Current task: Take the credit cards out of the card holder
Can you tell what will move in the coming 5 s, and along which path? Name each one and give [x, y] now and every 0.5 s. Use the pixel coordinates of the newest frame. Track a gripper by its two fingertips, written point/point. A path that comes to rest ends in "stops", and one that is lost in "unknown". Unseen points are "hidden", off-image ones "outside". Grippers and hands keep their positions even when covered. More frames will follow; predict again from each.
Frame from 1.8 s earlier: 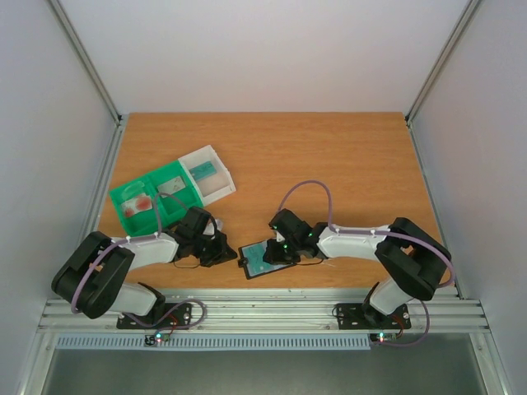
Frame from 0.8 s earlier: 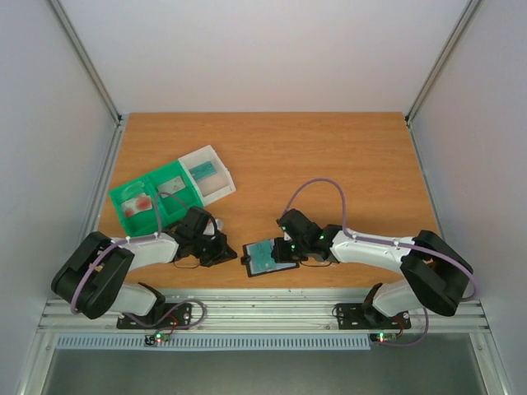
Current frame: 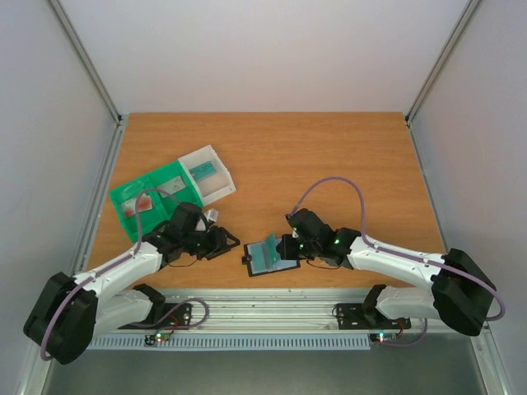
teal VIP card: [271, 250] [266, 239] [258, 232] [255, 234] [257, 243] [254, 256] [252, 259] [255, 245] [243, 212] [237, 201] [236, 200]
robot's left gripper: [230, 248]/[239, 242] [235, 239]/[244, 230] [241, 229]/[246, 221] [246, 223]/[246, 223] [251, 231]/[251, 231] [250, 243]/[250, 243] [249, 246]/[249, 245] [238, 231]/[242, 229] [226, 220]/[228, 215] [226, 215]/[226, 212] [225, 213]/[225, 213]
robot's right gripper: [278, 248]/[278, 248] [277, 241]/[277, 241] [265, 232]/[265, 232] [264, 235]/[265, 236] [275, 236]/[284, 233] [264, 250]/[276, 244] [262, 251]/[263, 250] [266, 240]/[266, 240] [256, 208]/[256, 208] [251, 197]/[251, 197] [251, 198]/[252, 200]

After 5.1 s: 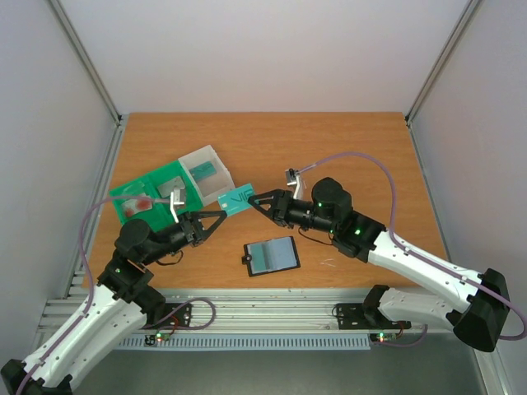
teal VIP card: [236, 200] [232, 198] [214, 189] [202, 182] [202, 174] stops
robot's left gripper: [225, 213]/[225, 213] [222, 211]/[222, 211] [209, 198]/[209, 198] [196, 182]/[196, 182] [197, 172]/[197, 172] [199, 169]/[199, 169] [198, 170]/[198, 170] [198, 171]/[199, 171] [196, 172]/[199, 169] [192, 171]/[205, 162] [191, 168]/[208, 158]
robot's right gripper: [250, 199]/[254, 203] [258, 220]/[273, 223] [269, 232]/[288, 231] [271, 234]/[291, 234] [272, 234]/[293, 233] [272, 231]/[294, 231] [273, 232]/[296, 231] [274, 231]/[299, 231] [275, 232]/[300, 232] [279, 234]/[305, 233] [285, 241]/[299, 240]

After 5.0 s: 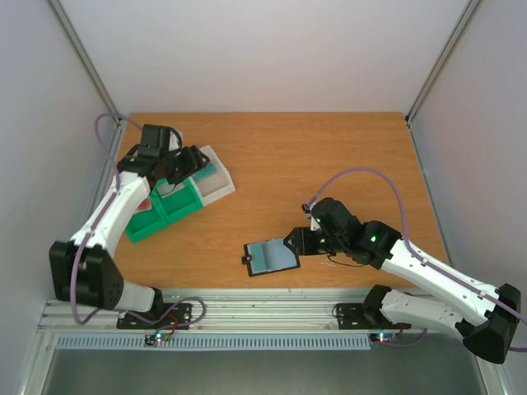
robot's left gripper: [191, 170]/[208, 160] [206, 216]/[222, 210] [208, 242]/[224, 234] [212, 245]/[226, 236] [212, 245]/[225, 236] [219, 250]/[231, 239] [238, 252]/[252, 241] [241, 253]/[257, 241] [244, 255]/[259, 242] [241, 259]/[256, 244] [242, 259]/[257, 244]
robot's right gripper: [285, 242]/[298, 241] [280, 253]/[289, 253] [272, 258]/[280, 258] [268, 258]/[275, 259] [263, 259]/[267, 259] [263, 258]/[263, 258] [261, 258]/[261, 258] [264, 258]/[264, 258] stops

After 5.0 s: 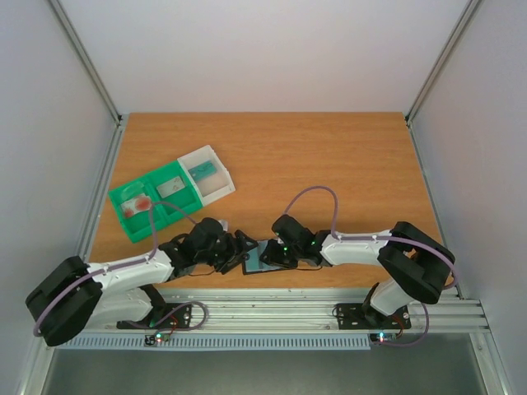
teal VIP card: [255, 258] [254, 257] [254, 257] [254, 257] [254, 257] [254, 257] [254, 257] [255, 257] [260, 256] [266, 255] [269, 255]
robot's left gripper: [241, 259]/[257, 244] [239, 254]/[255, 239] [245, 258]/[261, 242] [242, 259]/[259, 245] [244, 259]/[261, 244] [244, 260]/[261, 245] [243, 261]/[261, 247] [247, 263]/[264, 249] [255, 257]/[268, 248] [259, 256]/[265, 252] [261, 254]/[266, 251]
robot's right gripper: [261, 259]/[265, 260] [263, 259]/[263, 259] [263, 259]/[263, 259] [263, 259]/[263, 259] [263, 259]/[263, 259] [263, 259]/[263, 259] [264, 259]/[264, 259] [264, 259]/[264, 259] [265, 258]/[266, 259] [267, 258]/[269, 258] [272, 255]/[276, 256]

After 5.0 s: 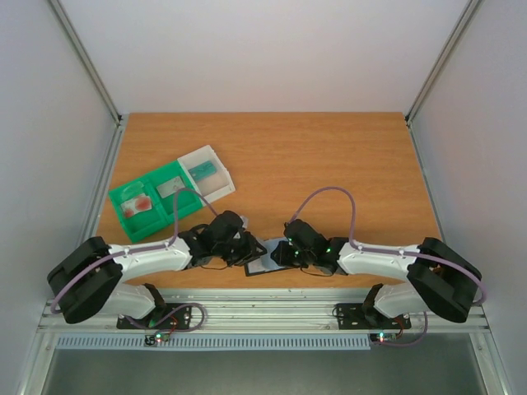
teal VIP card: [268, 255] [273, 254] [274, 254] [275, 254] [275, 254] [274, 254] [272, 253] [270, 251] [263, 250] [259, 257] [262, 271]
robot's left gripper: [261, 255]/[266, 251] [267, 252]/[271, 249] [263, 253]/[270, 249] [255, 250]/[264, 246] [259, 251]/[268, 247] [264, 249]/[270, 246] [268, 245]/[268, 245] [262, 244]/[262, 244] [255, 242]/[255, 241] [254, 248]/[254, 248] [259, 263]/[259, 263]
robot's right gripper: [272, 255]/[276, 256] [280, 255]/[285, 255] [283, 257]/[289, 256] [283, 255]/[288, 255] [284, 256]/[288, 256] [285, 256]/[288, 256] [285, 256]/[288, 256] [287, 256]/[288, 256] [286, 250]/[290, 250] [279, 250]/[285, 247] [270, 257]/[277, 252]

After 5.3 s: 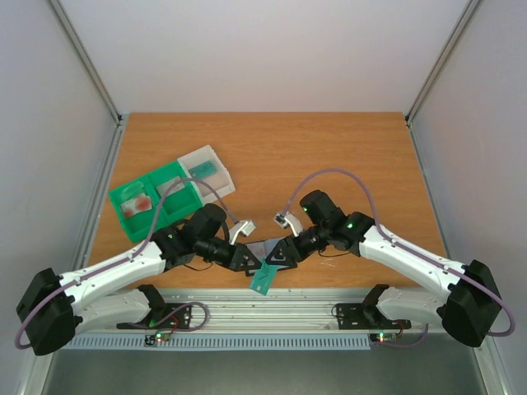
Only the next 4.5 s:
teal VIP card: [264, 278] [263, 269] [261, 258] [260, 247] [260, 236] [260, 225] [259, 219] [257, 220] [247, 221] [229, 214]
robot's left gripper: [260, 266]/[260, 266] [260, 267]/[260, 267] [239, 243]/[253, 248] [212, 235]/[228, 236] [232, 237]/[238, 235] [243, 236]/[245, 233] [248, 229]/[248, 229] [248, 229]/[248, 229] [237, 231]/[237, 231] [219, 224]/[219, 224]
robot's right gripper: [267, 261]/[275, 256] [267, 264]/[268, 264] [266, 260]/[266, 260] [269, 232]/[269, 232] [266, 213]/[266, 213] [273, 212]/[273, 212] [274, 211]/[274, 211] [276, 212]/[278, 215] [281, 222]/[295, 230] [285, 229]/[301, 235]

